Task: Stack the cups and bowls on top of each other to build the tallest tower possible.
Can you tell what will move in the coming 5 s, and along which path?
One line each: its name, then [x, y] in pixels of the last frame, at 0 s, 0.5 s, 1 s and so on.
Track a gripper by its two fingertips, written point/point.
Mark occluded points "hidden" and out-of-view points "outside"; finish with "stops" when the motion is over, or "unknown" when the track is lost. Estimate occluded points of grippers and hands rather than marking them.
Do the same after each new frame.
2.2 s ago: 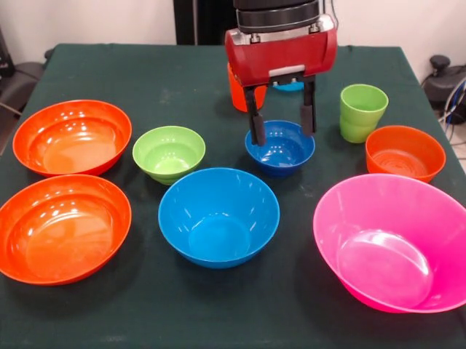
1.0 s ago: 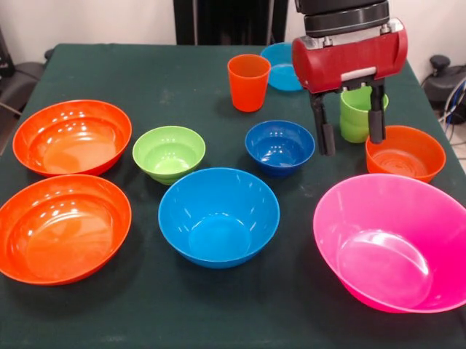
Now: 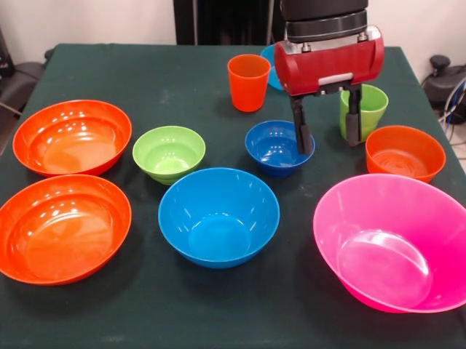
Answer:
gripper: [354, 142]/[318, 150] [346, 147]/[311, 154] [343, 153]/[309, 160] [344, 153]/[310, 160] [344, 153]/[310, 160] [321, 137]/[286, 144] [229, 119]/[195, 124] [229, 116]/[195, 120] [249, 115]/[215, 121] [287, 112]/[252, 119] [334, 116]/[297, 125]

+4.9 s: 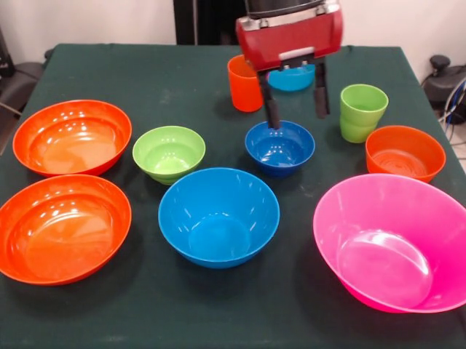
gripper: [328, 116]/[292, 124] [360, 116]/[321, 125] [379, 117]/[339, 127] [394, 117]/[353, 128] [413, 116]/[372, 127] [429, 115]/[388, 126] [433, 114]/[392, 126] [433, 115]/[392, 126] [429, 132]/[385, 143] [383, 163]/[338, 172] [352, 176]/[309, 184]

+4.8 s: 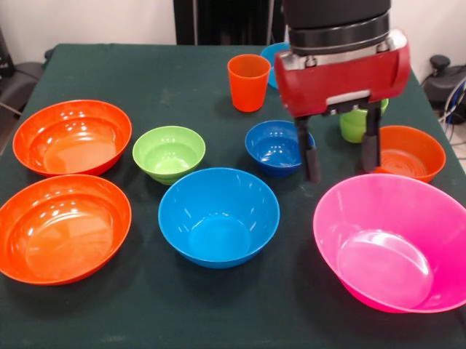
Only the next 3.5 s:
gripper: [370, 169]/[326, 178] [348, 180]/[306, 188] [345, 189]/[305, 197] [349, 204]/[309, 212] [368, 232]/[326, 241] [358, 239]/[319, 248] [338, 241]/[302, 248] [330, 243]/[296, 250]

